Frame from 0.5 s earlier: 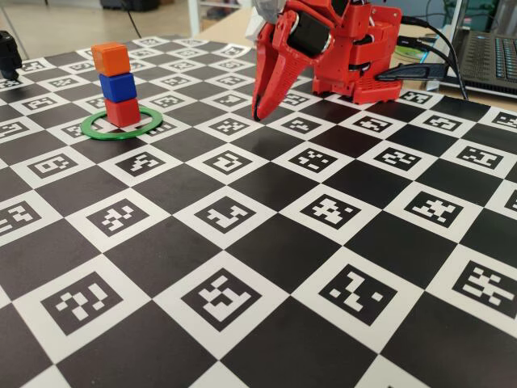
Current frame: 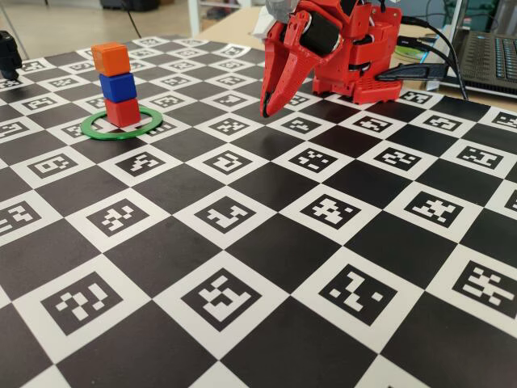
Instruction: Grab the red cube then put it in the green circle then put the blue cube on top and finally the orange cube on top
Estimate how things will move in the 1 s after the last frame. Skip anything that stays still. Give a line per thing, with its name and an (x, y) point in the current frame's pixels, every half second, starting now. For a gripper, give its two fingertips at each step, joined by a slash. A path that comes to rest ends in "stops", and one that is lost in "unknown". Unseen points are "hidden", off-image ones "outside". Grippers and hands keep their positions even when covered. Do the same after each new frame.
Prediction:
red robot gripper: (262, 115)/(267, 117) (271, 108)/(275, 111) (275, 111)/(280, 112)

